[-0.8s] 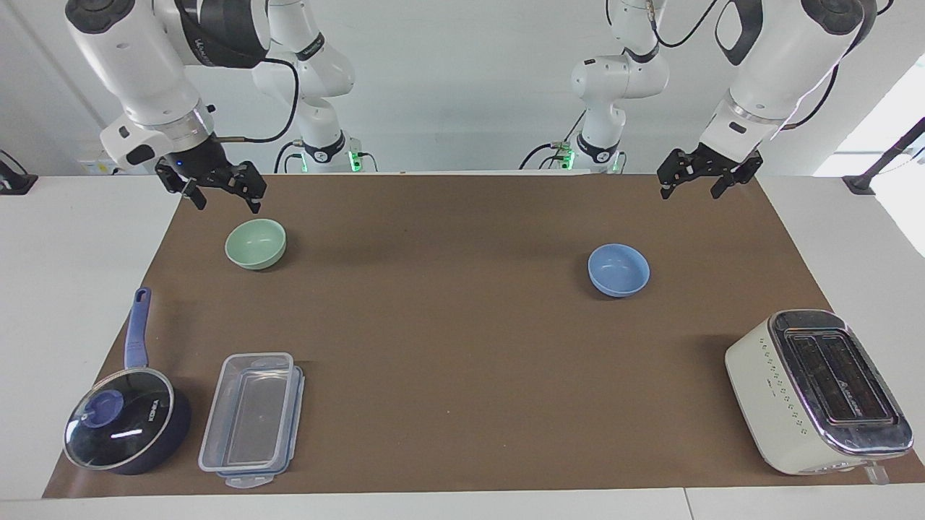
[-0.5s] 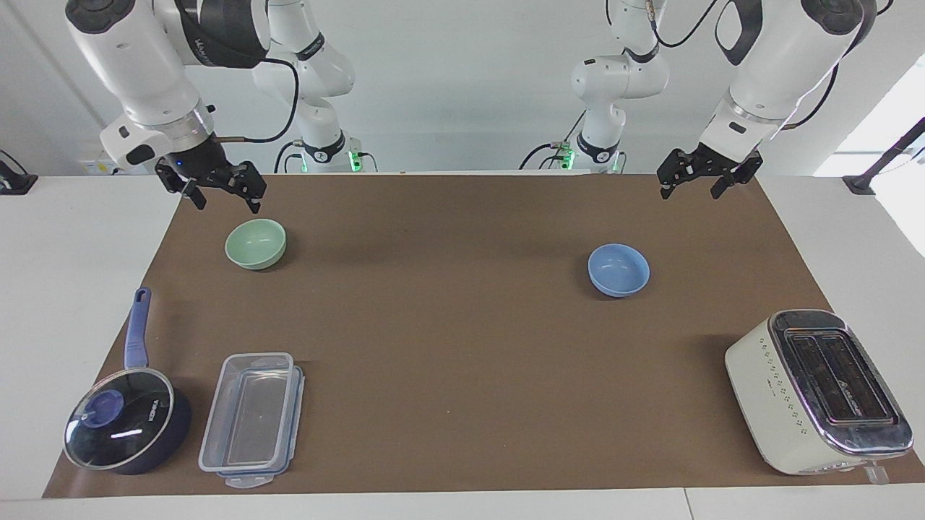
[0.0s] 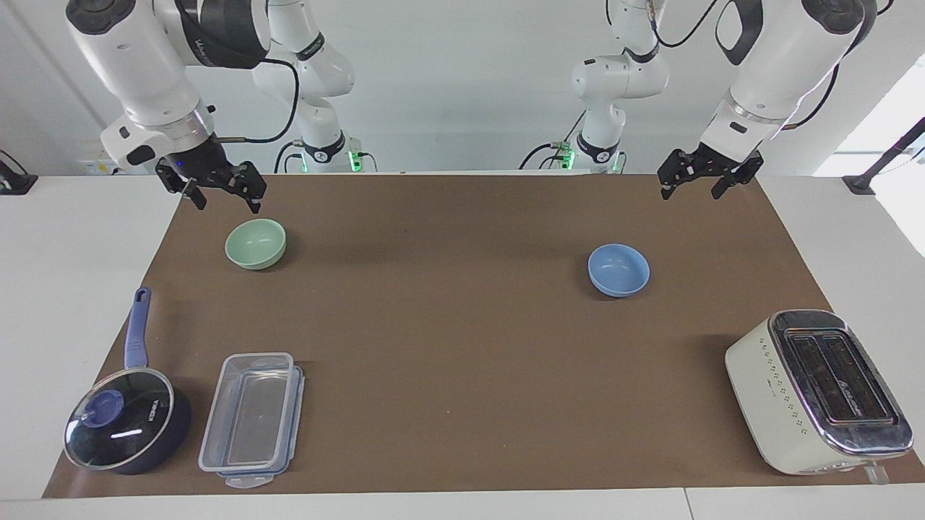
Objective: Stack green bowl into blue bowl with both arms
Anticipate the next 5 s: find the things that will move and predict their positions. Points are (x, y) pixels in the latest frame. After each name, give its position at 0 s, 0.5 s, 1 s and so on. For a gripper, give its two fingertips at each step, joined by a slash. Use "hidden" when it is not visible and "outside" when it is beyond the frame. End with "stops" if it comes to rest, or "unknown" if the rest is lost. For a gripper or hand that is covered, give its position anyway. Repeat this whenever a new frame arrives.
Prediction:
green bowl: (256, 244) (256, 244) (256, 244) (256, 244) (256, 244) (256, 244) (254, 243) (249, 244) (290, 250) (376, 250) (430, 254)
blue bowl: (619, 270) (619, 270) (619, 270) (619, 270) (618, 269) (558, 267) (478, 262) (441, 262) stops
robot's left gripper: (669, 195)/(715, 195) (658, 238)/(700, 237) (632, 272)/(667, 274) (629, 270)/(659, 273) (640, 272)/(646, 273) (617, 269)/(619, 269) (486, 254)/(487, 254) (464, 261)/(469, 260) (495, 258)/(533, 253) (644, 245)/(686, 244) (675, 207)/(721, 207)
robot's right gripper: (205, 206)/(255, 209) (205, 206)/(254, 210) (192, 218)/(240, 219) (199, 228)/(240, 229) (206, 239)/(244, 239) (215, 245)/(247, 245) (232, 248)/(235, 248) (214, 244)/(216, 244) (257, 254)/(259, 254) (349, 252)/(351, 252) (405, 258)/(407, 257)

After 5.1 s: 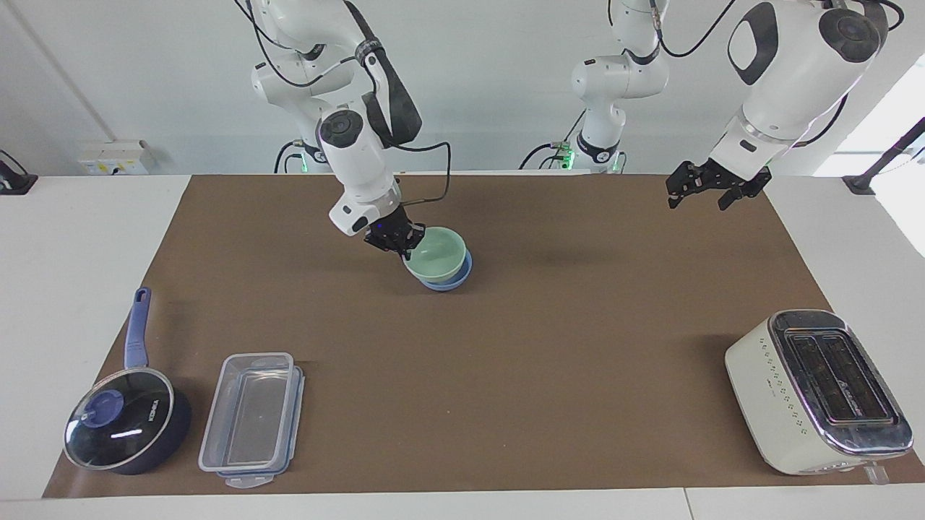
robot's right gripper: (406, 258)/(408, 258) (413, 256)/(415, 256) (413, 255)/(415, 255) (414, 257)/(416, 257) (413, 257)/(417, 257) (395, 256)/(427, 253) (317, 250)/(357, 251) (265, 242)/(307, 247) (230, 220)/(277, 222) (217, 205)/(267, 208) (219, 203)/(269, 207)

